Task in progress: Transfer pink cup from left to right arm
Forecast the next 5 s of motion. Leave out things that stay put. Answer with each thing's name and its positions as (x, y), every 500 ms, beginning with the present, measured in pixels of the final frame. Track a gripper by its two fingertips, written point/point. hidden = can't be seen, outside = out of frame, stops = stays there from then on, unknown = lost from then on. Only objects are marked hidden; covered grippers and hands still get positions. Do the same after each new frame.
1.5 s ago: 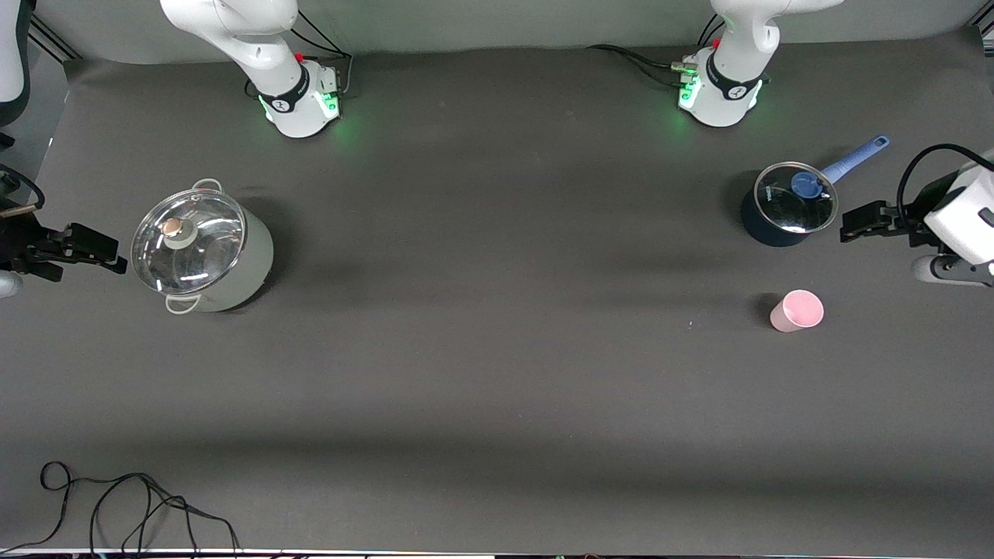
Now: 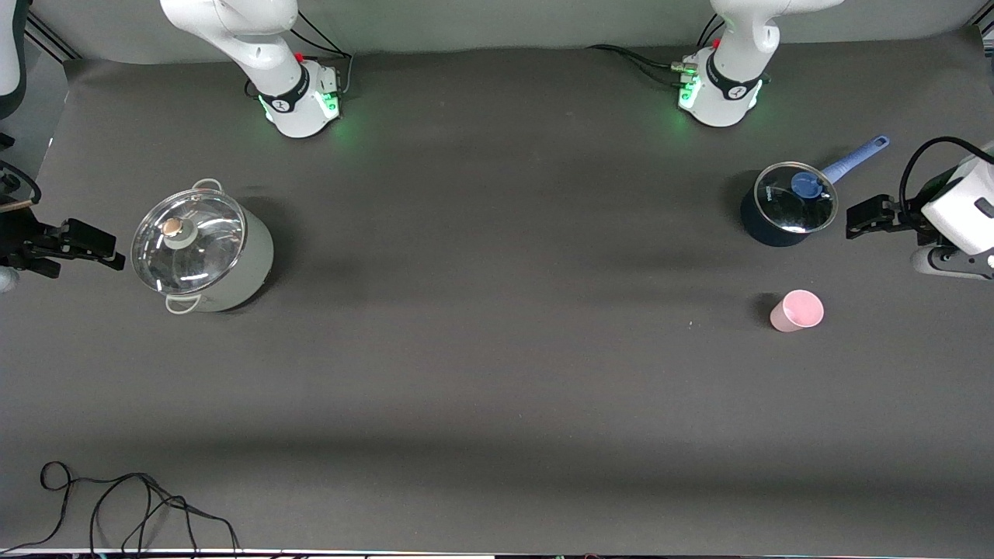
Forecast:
robot's left gripper: (850, 233)/(916, 239) (851, 233)/(917, 239) (850, 232)/(916, 239) (853, 228)/(919, 235) (924, 222)/(989, 242) (956, 236)/outside (953, 252)/(983, 296) (909, 270)/(929, 314) (864, 280)/(881, 321) (841, 287)/(858, 326) (822, 295)/(839, 334)

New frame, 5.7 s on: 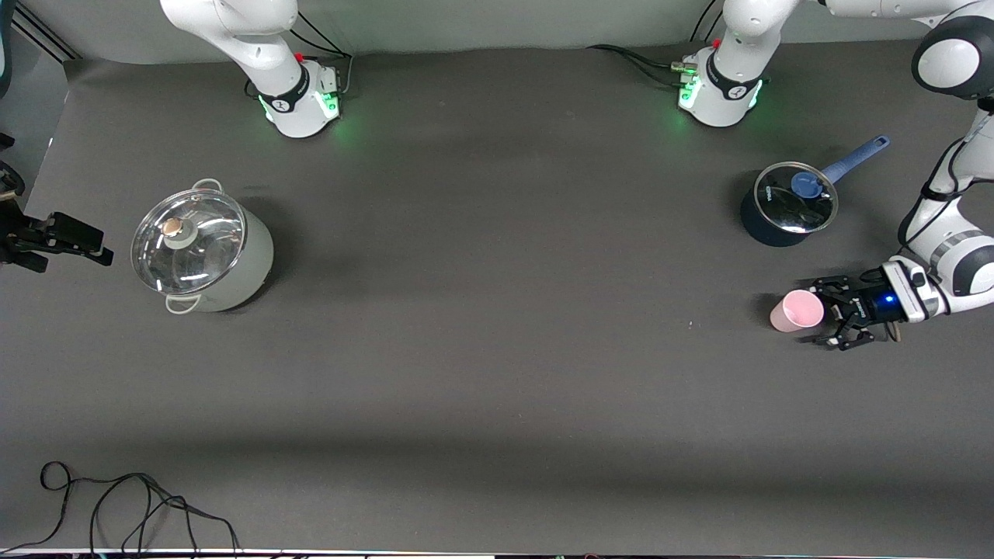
pink cup: (797, 311) (793, 312) (781, 319) (744, 341) (707, 362) (661, 393) (603, 426) (532, 419) (448, 378) (402, 331) (391, 318)
robot's left gripper: (798, 301)/(814, 340) (778, 302)/(791, 341) (764, 307)/(775, 344) (754, 314)/(762, 341) (711, 342)/(720, 370) (631, 394)/(643, 427) (571, 422)/(586, 459) (501, 429)/(524, 467) (419, 383)/(446, 419) (370, 332)/(398, 367) (364, 323)/(392, 357)
robot's right gripper: (47, 266)/(108, 260) (45, 266)/(106, 260) (45, 266)/(106, 260) (45, 266)/(106, 260) (46, 266)/(106, 260) (42, 266)/(103, 260) (37, 265)/(97, 260) (61, 245)/(105, 267) (72, 214)/(93, 260) (94, 223)/(114, 270) (154, 222)/(175, 271)

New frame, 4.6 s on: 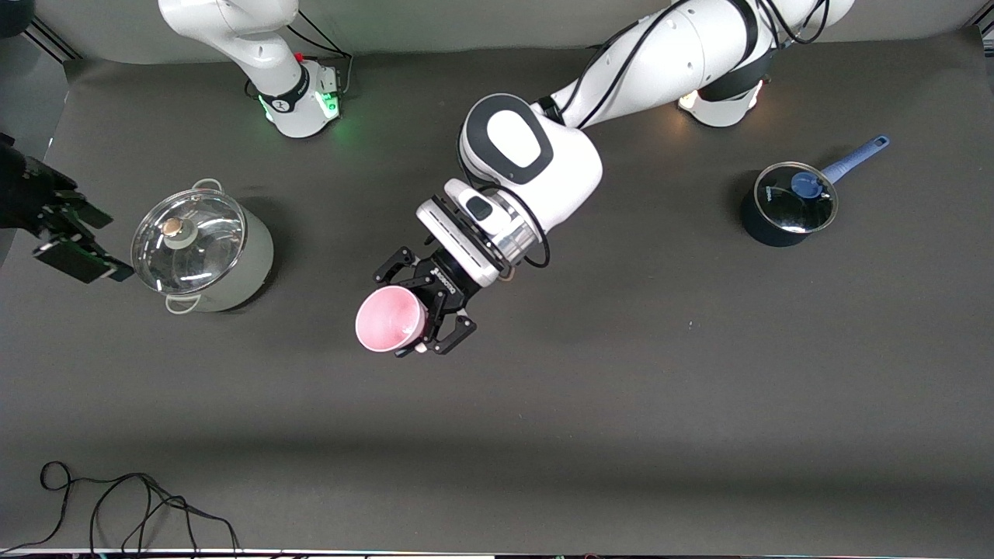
pink cup: (391, 318) (391, 318) (390, 317) (388, 316) (388, 316) (387, 315) (387, 315) (387, 315) (387, 315) (374, 323) (356, 335)
robot's left gripper: (364, 324)/(392, 358) (364, 324)/(393, 358) (361, 320)/(389, 354) (362, 322)/(391, 355) (362, 322)/(390, 355) (361, 321)/(389, 354) (361, 321)/(389, 354) (361, 321)/(389, 354) (362, 322)/(389, 354) (362, 322)/(389, 354) (368, 319)/(410, 367)
robot's right gripper: (109, 226)/(128, 274) (181, 223)/(205, 273) (259, 217)/(287, 266) (316, 235)/(347, 282) (335, 256)/(362, 304) (351, 269)/(379, 316) (352, 275)/(379, 321) (358, 284)/(380, 321) (368, 300)/(374, 310) (369, 302)/(372, 306) (358, 310)/(359, 313)

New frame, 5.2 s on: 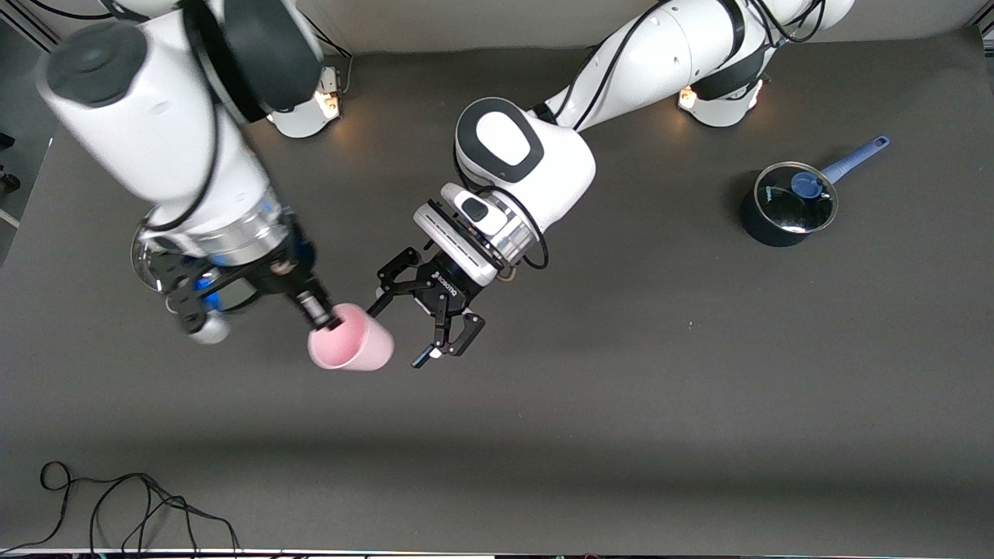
pink cup: (351, 339) (208, 365) (41, 377) (84, 373) (135, 368) (187, 378) (218, 384) (224, 388) stops
robot's left gripper: (367, 319)/(410, 367) (404, 361)/(448, 410) (506, 402)/(538, 462) (710, 362)/(719, 421) (826, 303)/(824, 355) (897, 270)/(913, 325) (947, 249)/outside (910, 240)/(978, 259) (866, 241)/(933, 255) (868, 242)/(936, 255) (861, 239)/(931, 248)
robot's right gripper: (334, 322)/(335, 324) (206, 354)/(208, 357) (17, 363)/(18, 365) (38, 358)/(40, 359) (110, 366)/(112, 366) (164, 381)/(166, 381) (197, 386)/(199, 386) (204, 391)/(206, 391) (197, 389)/(199, 389) (202, 390)/(204, 390) (205, 392)/(207, 392)

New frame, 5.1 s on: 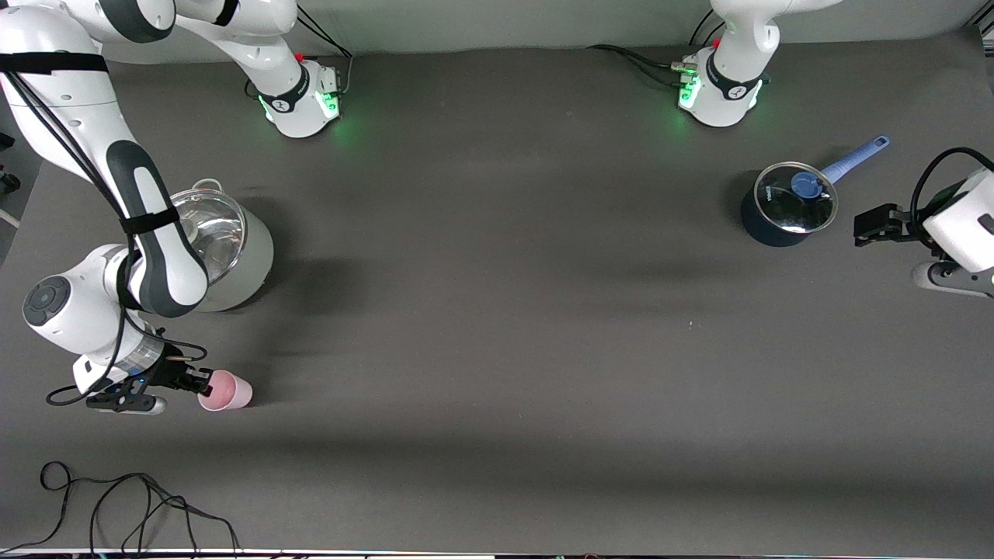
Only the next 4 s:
robot's left gripper: (860, 240)/(931, 249) (853, 235)/(922, 243) (903, 232)/(984, 248) (913, 233)/(991, 258) (869, 239)/(936, 254) (861, 237)/(927, 250) stops
robot's right gripper: (205, 392)/(207, 392) (197, 391)/(215, 393) (186, 389)/(221, 391) (170, 389)/(211, 389) (107, 351)/(156, 346) (57, 280)/(111, 272) (76, 255)/(131, 247) (77, 254)/(134, 248) (61, 255)/(120, 257)

